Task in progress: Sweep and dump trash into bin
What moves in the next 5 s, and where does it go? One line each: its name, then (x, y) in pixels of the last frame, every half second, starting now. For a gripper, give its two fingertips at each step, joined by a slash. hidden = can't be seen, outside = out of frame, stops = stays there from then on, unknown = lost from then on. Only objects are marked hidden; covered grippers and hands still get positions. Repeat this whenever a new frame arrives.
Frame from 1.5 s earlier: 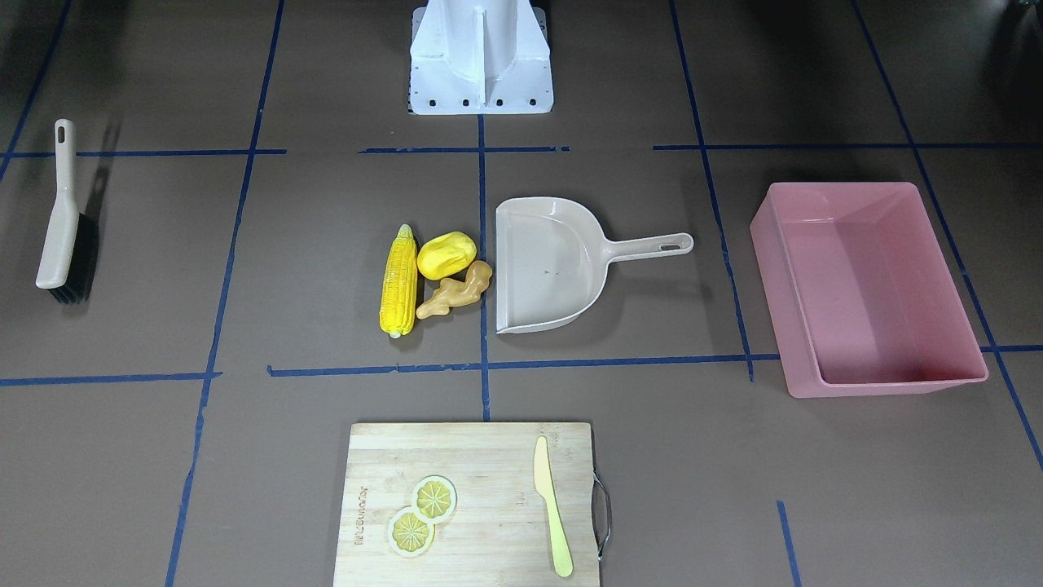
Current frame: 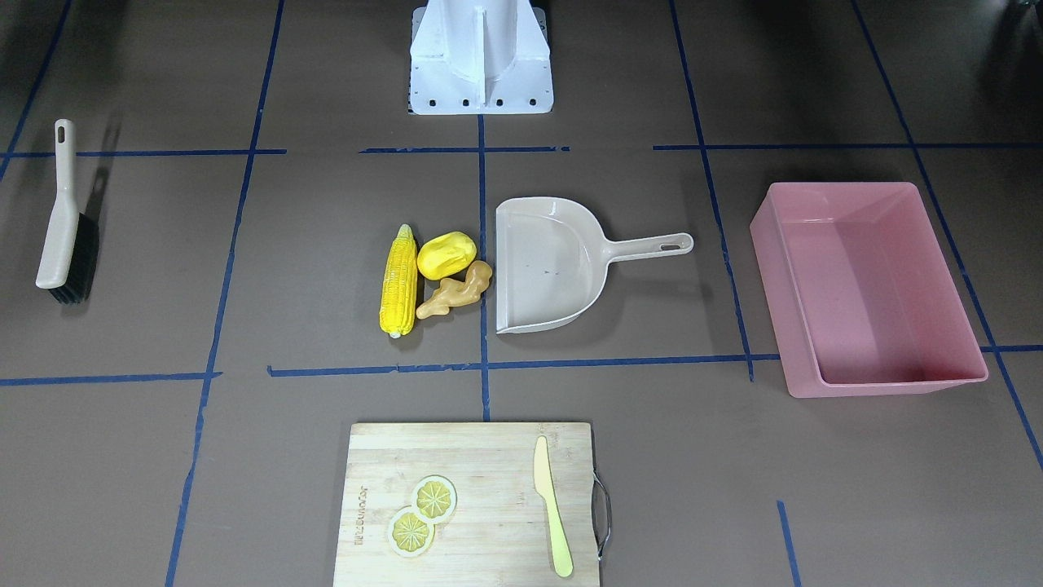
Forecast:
white hand brush with black bristles: (65, 230) (65, 230) (65, 230) (65, 230) (65, 230) (65, 230) (65, 230) (81, 230) (137, 230) (205, 231) (263, 232)
robot's left gripper: outside outside/(1015, 179) (962, 223)/(909, 192) (848, 242)/(803, 198) (801, 243)/(760, 197) (786, 248)/(745, 201) (772, 254)/(731, 205) (737, 250)/(701, 200) (690, 256)/(673, 204) (663, 264)/(651, 214) (647, 272)/(637, 226)
robot's right gripper: outside outside (20, 187)/outside (64, 168)/(7, 178) (96, 168)/(42, 173) (101, 172)/(51, 175) (97, 177)/(69, 179) (107, 175)/(92, 177) (165, 171)/(151, 174) (234, 168)/(220, 171) (282, 169)/(267, 173)

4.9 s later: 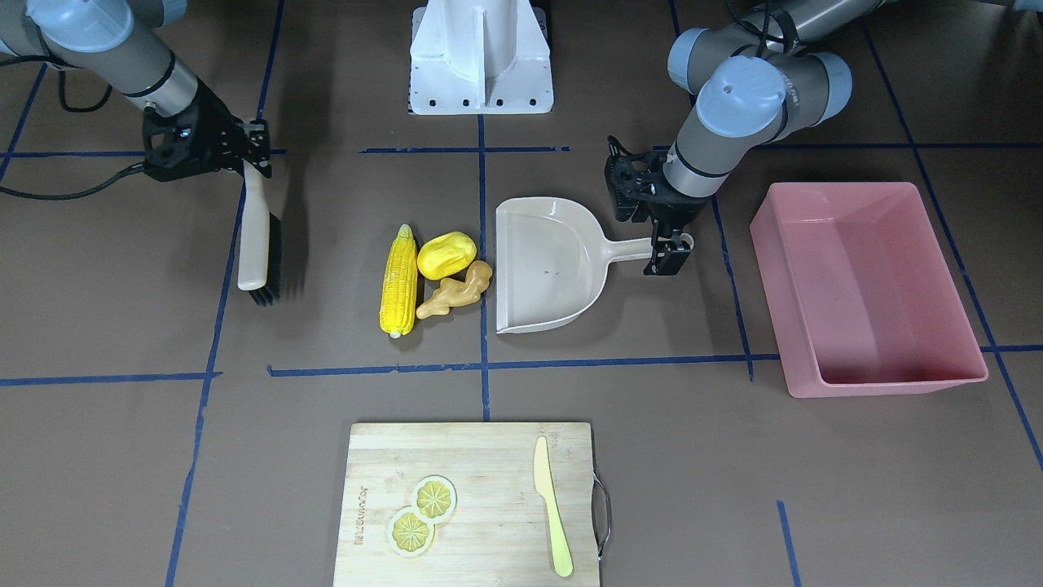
white hand brush with black bristles: (258, 232) (280, 232) (303, 232) (326, 232) (341, 238) (355, 245) (369, 250) (381, 252) (392, 253) (398, 252) (365, 251)
white dustpan: (557, 263) (558, 266) (558, 270) (559, 274) (540, 272) (520, 270) (499, 269) (477, 269) (459, 269) stops
yellow corn cob: (399, 282) (399, 282) (399, 282) (399, 282) (398, 282) (397, 282) (401, 281) (414, 279) (424, 278) (428, 279) (439, 280)
yellow lemon-like lump: (447, 254) (447, 254) (447, 254) (447, 254) (442, 253) (437, 251) (436, 246) (441, 238) (447, 232) (455, 233) (467, 232)
tan ginger root: (456, 292) (456, 292) (456, 292) (456, 292) (445, 300) (434, 309) (435, 310) (455, 300) (471, 292) (469, 290) (477, 287)
robot's left gripper: (650, 272)/(639, 223) (644, 272)/(635, 230) (642, 273)/(637, 248) (644, 283)/(643, 267) (634, 284)/(633, 268) (612, 281)/(612, 266) (583, 277)/(583, 261) (558, 272)/(557, 257) (542, 275)/(541, 260) (538, 273)/(536, 258) (534, 273)/(531, 258)
robot's right gripper: (273, 170)/(259, 174) (304, 162)/(290, 166) (320, 160)/(306, 164) (333, 165)/(318, 169) (345, 176)/(331, 179) (355, 182)/(341, 186) (381, 190)/(366, 193) (394, 191)/(379, 194) (406, 187)/(391, 190) (412, 183)/(398, 187) (392, 180)/(377, 183)

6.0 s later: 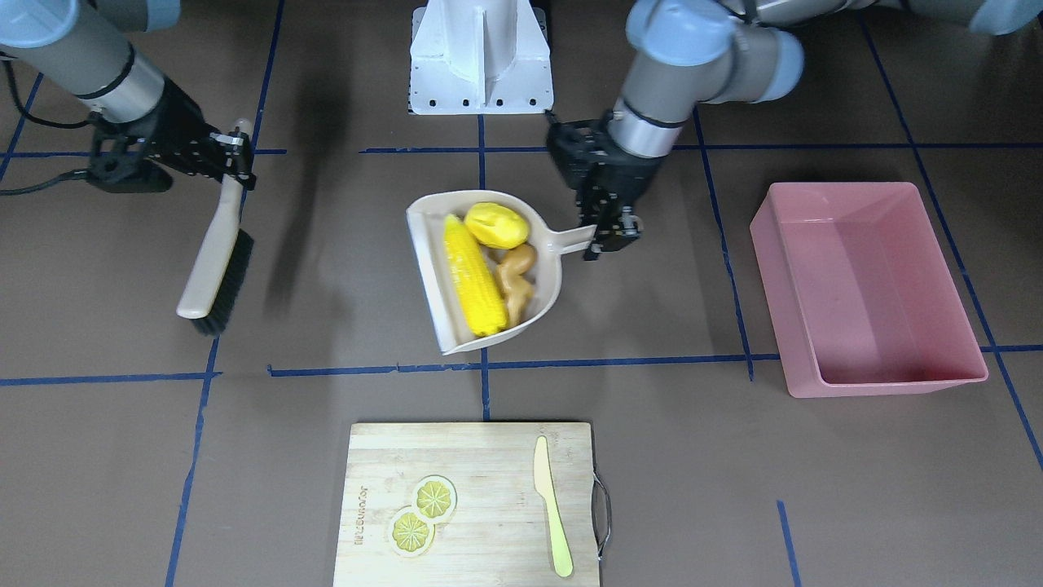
white hand brush with black bristles: (220, 249) (153, 249) (89, 249) (79, 248) (69, 247) stops
white dustpan: (491, 266) (659, 265) (823, 265) (892, 273) (962, 282) (1016, 289) (1023, 290) (975, 289) (886, 288) (796, 286) (716, 277)
yellow corn cob: (473, 277) (642, 279) (805, 281) (849, 292) (893, 303) (908, 313) (838, 319) (808, 321) stops
yellow lemon-like lump: (497, 225) (658, 221) (815, 217) (888, 228) (962, 240) (998, 252) (923, 271) (889, 279) (886, 279) stops
tan ginger root: (513, 282) (684, 282) (850, 283) (918, 296) (986, 310) (1007, 317) (888, 306) (836, 302) stops
robot's left gripper: (590, 260)/(582, 244) (740, 260)/(727, 241) (929, 255)/(913, 236) outside/(1038, 239) outside outside outside outside (1041, 284)/(1027, 265) (890, 285)/(881, 265) (722, 264)/(718, 246)
robot's right gripper: (255, 183)/(239, 183) (195, 188)/(179, 189) (132, 187)/(115, 187) (106, 185)/(88, 186) stops

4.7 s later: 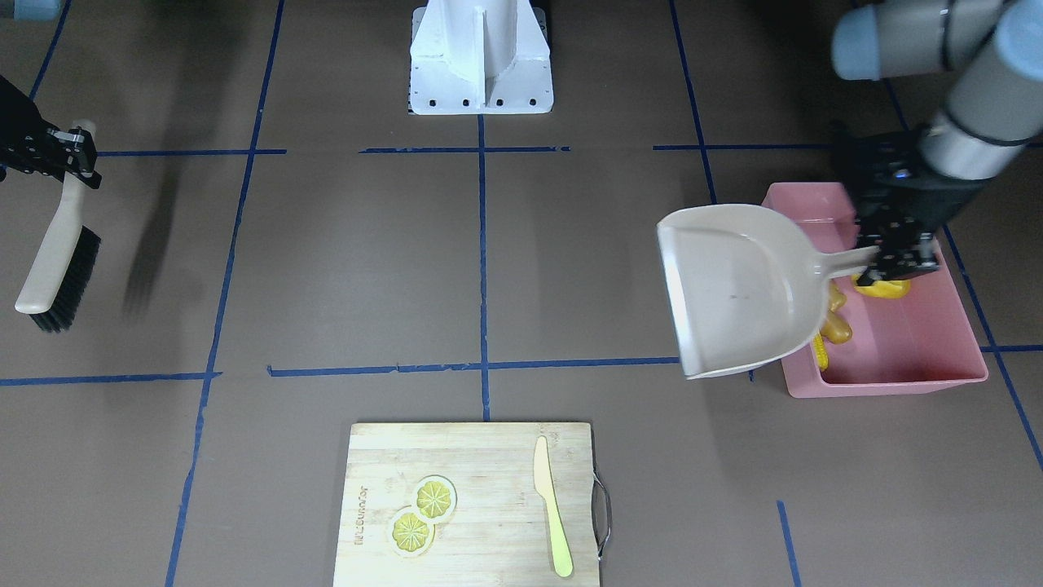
white hand brush with black bristles: (62, 246) (61, 248) (61, 250) (60, 251) (60, 251) (60, 252) (60, 253) (67, 253) (75, 254) (83, 254) (93, 252)
white dustpan: (751, 285) (681, 270) (611, 254) (555, 242) (554, 246) (555, 250) stops
robot's left gripper: (810, 280)/(803, 260) (672, 250)/(669, 233) (646, 242)/(645, 226) (639, 242)/(636, 226) (639, 247)/(636, 231) (643, 250)/(638, 224) (675, 247)/(663, 204) (818, 233)/(784, 192) (918, 229)/(869, 189) stops
robot's right gripper: (106, 186)/(88, 187) (104, 189)/(87, 190) (103, 191)/(86, 192) (104, 191)/(87, 192) (105, 190)/(88, 191) (105, 191)/(88, 192) (103, 192)/(86, 193) (92, 191)/(76, 192) (96, 206)/(81, 208) (117, 196)/(102, 198) (121, 193)/(107, 195)

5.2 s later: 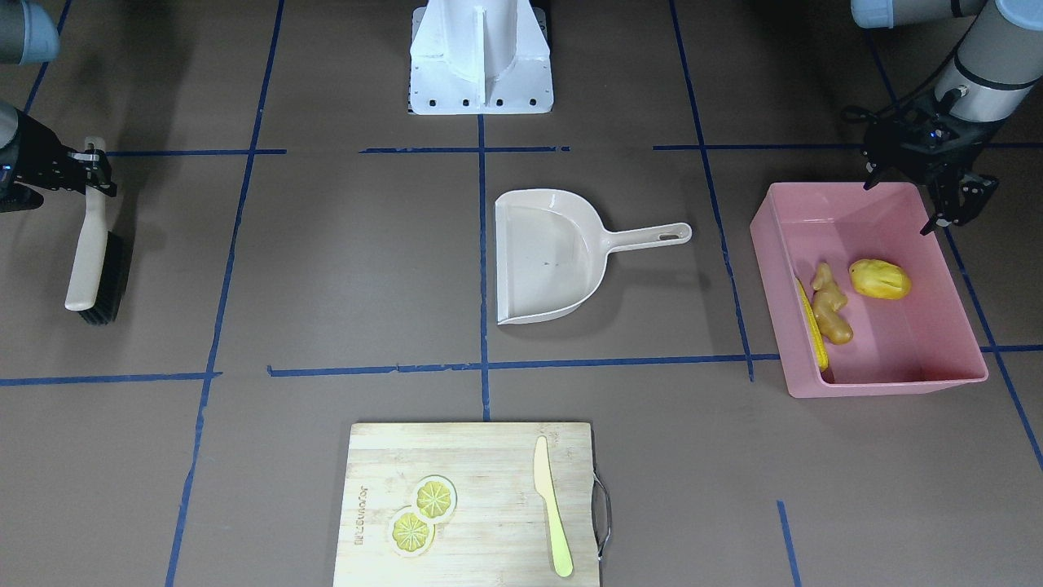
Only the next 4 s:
robot's left gripper: (925, 231)/(873, 189) (929, 230)/(876, 188) (976, 222)/(916, 184) outside/(1001, 188) outside/(1032, 190) outside/(1041, 188) outside/(1037, 179) stops
robot's right gripper: (123, 193)/(105, 196) (132, 183)/(85, 192) (66, 170)/(13, 179) (18, 174)/outside outside outside outside outside outside

